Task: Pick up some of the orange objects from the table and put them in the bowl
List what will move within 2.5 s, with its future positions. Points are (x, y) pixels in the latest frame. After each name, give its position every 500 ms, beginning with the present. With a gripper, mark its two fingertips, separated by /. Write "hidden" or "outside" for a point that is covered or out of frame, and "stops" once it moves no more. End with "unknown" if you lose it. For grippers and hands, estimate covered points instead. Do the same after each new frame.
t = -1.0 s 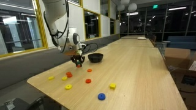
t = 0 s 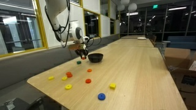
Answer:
orange-red disc: (84, 58) (88, 54) hidden hidden hidden hidden
gripper: (86, 58)/(82, 58) (90, 55)/(86, 55) (94, 53)/(91, 53) (100, 54)/(93, 55) (104, 49)/(95, 50) (96, 43)/(85, 44)

